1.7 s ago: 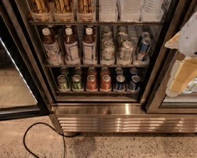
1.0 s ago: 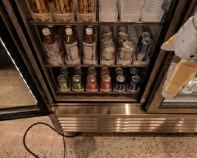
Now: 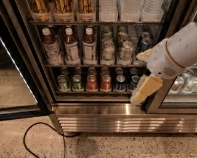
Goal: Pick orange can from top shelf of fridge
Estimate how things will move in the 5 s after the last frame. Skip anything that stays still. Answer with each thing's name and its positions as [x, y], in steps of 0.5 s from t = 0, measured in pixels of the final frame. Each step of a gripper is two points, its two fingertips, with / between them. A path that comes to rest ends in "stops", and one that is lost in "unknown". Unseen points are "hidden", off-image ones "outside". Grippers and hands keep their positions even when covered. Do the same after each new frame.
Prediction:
robot gripper: [133, 102]/[137, 57] [115, 99]/[127, 55] [108, 97]/[123, 54] [97, 101]/[113, 58] [79, 104]/[98, 60] [58, 106]/[81, 61] [36, 103]/[68, 59] [19, 94]/[60, 52] [12, 80]/[59, 44] [11, 70]/[61, 40] [20, 69]/[69, 40]

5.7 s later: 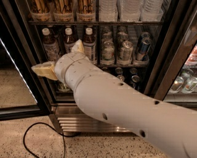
robot gripper: [32, 68]/[79, 40] [33, 50]/[81, 30] [34, 38]/[81, 21] [34, 29]/[80, 13] [36, 22]/[77, 5] [37, 14]/[74, 0] [40, 11]/[74, 0] [43, 9]/[75, 0] [45, 8]/[76, 0] [48, 6]/[76, 0] [49, 5]/[76, 0]

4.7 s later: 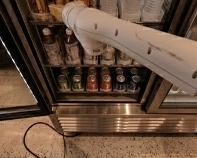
orange can: [63, 7] [63, 7] [63, 7] [63, 6] [60, 3] [59, 2] [59, 1] [58, 4] [59, 12] [65, 30] [75, 53]
robot gripper: [49, 6]/[76, 0] [49, 5]/[76, 0] [49, 4]/[75, 0] [48, 3]/[74, 0] [45, 0]/[69, 0] [45, 0]/[66, 0] [46, 0]/[65, 0] [43, 1]/[62, 0] [42, 5]/[64, 0] [48, 23]/[69, 14] [61, 49]/[79, 39]

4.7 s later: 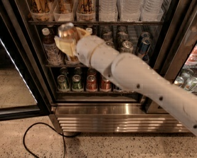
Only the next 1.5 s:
orange can: [70, 42] [77, 59] [79, 64] [82, 67]
robot gripper: [55, 38]/[74, 28] [63, 55]/[82, 45] [65, 60]/[83, 51] [66, 63]/[87, 53]

